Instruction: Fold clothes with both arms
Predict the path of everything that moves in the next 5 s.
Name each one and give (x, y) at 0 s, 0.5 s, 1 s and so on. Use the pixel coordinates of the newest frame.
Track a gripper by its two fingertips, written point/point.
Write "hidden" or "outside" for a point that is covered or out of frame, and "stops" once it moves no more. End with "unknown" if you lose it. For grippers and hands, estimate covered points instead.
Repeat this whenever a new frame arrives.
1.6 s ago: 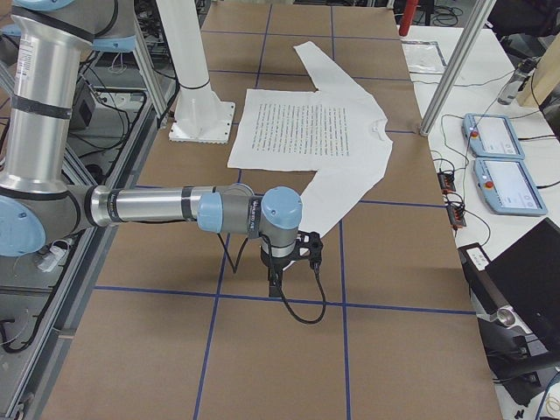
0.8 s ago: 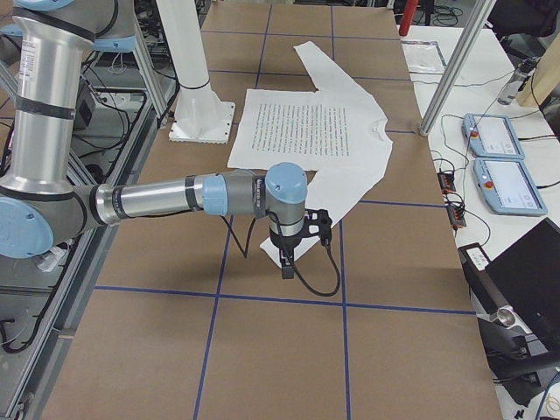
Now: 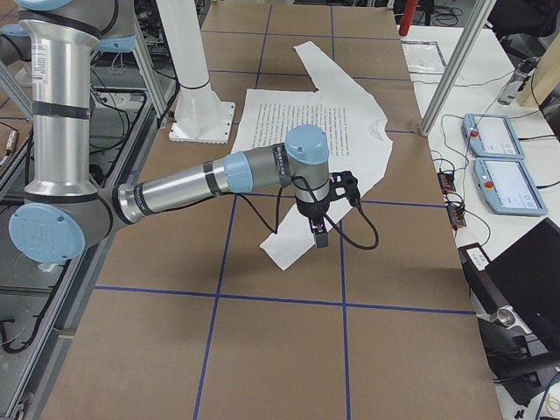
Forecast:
robot's right gripper: (312, 218)/(320, 245) (306, 228)/(308, 255) (294, 239)/(292, 262) (289, 245)/(286, 266) (284, 252)/(282, 271) (284, 255)/(282, 272) (284, 257)/(282, 270) (285, 261)/(285, 262) (299, 235)/(299, 235) (335, 176)/(334, 177) (360, 103)/(360, 104)

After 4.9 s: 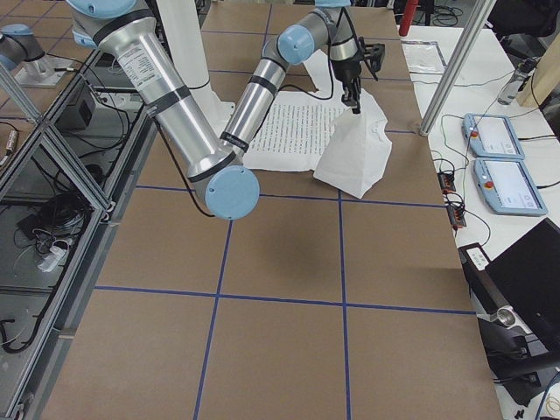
robot's left gripper: outside outside outside outside outside outside outside outside outside (322, 12)/(312, 18) (313, 26)/(303, 32)
robot's right gripper: (357, 114)/(357, 114) (370, 80)/(370, 80) (361, 90)/(361, 90) (349, 95)/(349, 95) (347, 78)/(347, 78) (345, 82)/(345, 82) (348, 82)/(346, 88) (356, 74)/(352, 86) (363, 84)/(361, 97) (360, 115)/(364, 131) (346, 153)/(354, 172)

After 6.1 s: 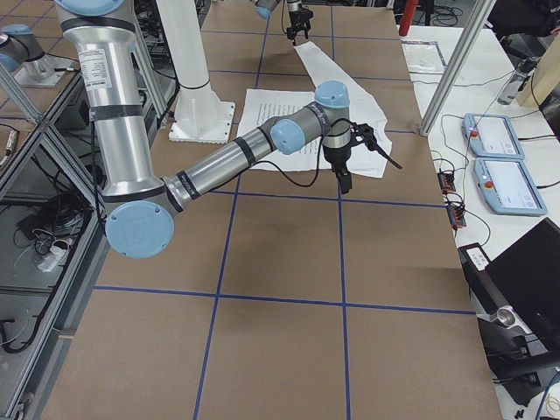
robot's left gripper: (305, 42)/(294, 48) (304, 45)/(292, 51) (302, 48)/(294, 52) (299, 50)/(298, 50) (308, 46)/(307, 46) (328, 47)/(328, 48) (345, 59)/(345, 59) (346, 80)/(346, 80) (335, 105)/(335, 105) (316, 124)/(316, 125) (309, 129)/(306, 132)

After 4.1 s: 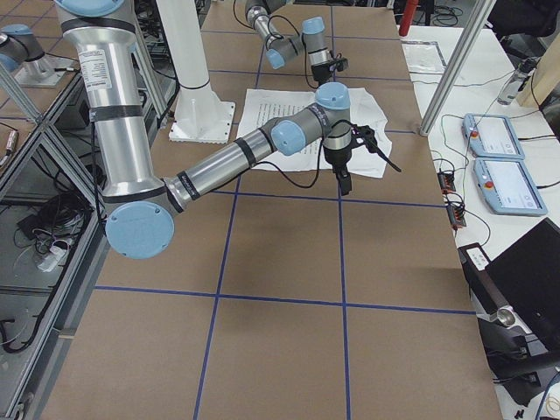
robot's left gripper: (332, 109)/(331, 110) (314, 126)/(314, 126) (310, 129)/(305, 132) (327, 108)/(317, 115) (349, 71)/(338, 79) (355, 52)/(343, 59) (355, 51)/(342, 58) (354, 52)/(342, 59) (354, 52)/(342, 59) (354, 52)/(342, 59) (346, 50)/(336, 56)
robot's right gripper: (337, 173)/(345, 194) (337, 173)/(345, 194) (339, 173)/(346, 193) (343, 149)/(348, 168) (333, 129)/(334, 144) (332, 120)/(332, 132) (331, 127)/(330, 136) (331, 136)/(331, 143) (329, 149)/(331, 154) (333, 165)/(340, 169) (327, 149)/(334, 157)

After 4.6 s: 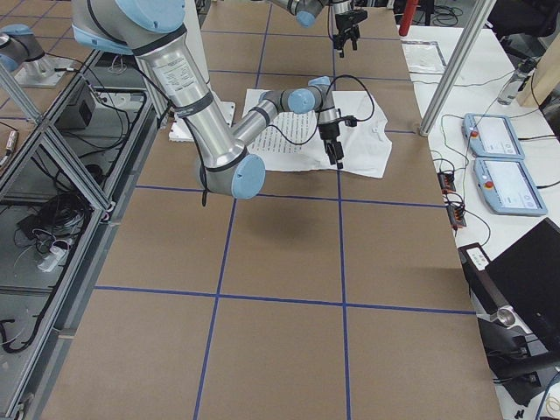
robot's left gripper: (354, 51)/(342, 58) (340, 50)/(330, 56) (304, 51)/(298, 55) (271, 67)/(268, 72) (255, 81)/(254, 88) (253, 87)/(252, 92) (251, 91)/(250, 93) stops
robot's right gripper: (335, 164)/(343, 168) (321, 144)/(327, 155) (296, 131)/(296, 148) (269, 143)/(265, 162) (254, 150)/(249, 168) stops

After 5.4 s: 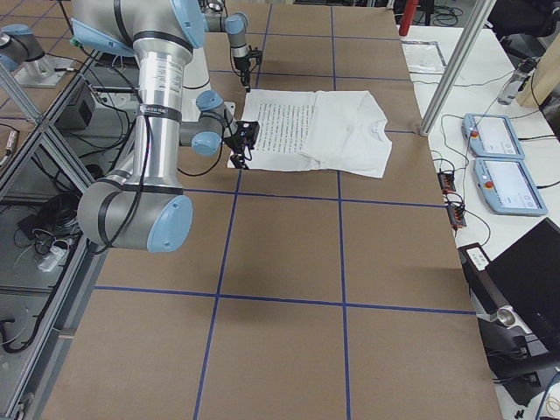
robot's left gripper: (249, 93)/(249, 93) (248, 90)/(248, 90) (248, 88)/(247, 88) (247, 88)/(247, 88) (247, 88)/(247, 88) (247, 88)/(247, 88) (247, 88)/(247, 88) (247, 87)/(247, 88) (247, 87)/(247, 87) (247, 86)/(247, 86) (243, 74)/(243, 74)
robot's right gripper: (253, 151)/(248, 169) (250, 150)/(244, 168) (243, 154)/(236, 166) (240, 153)/(233, 163) (240, 155)/(233, 165) (241, 158)/(234, 167) (239, 159)/(232, 170) (238, 159)/(231, 169) (237, 161)/(233, 167) (237, 163)/(236, 163) (234, 142)/(234, 142)

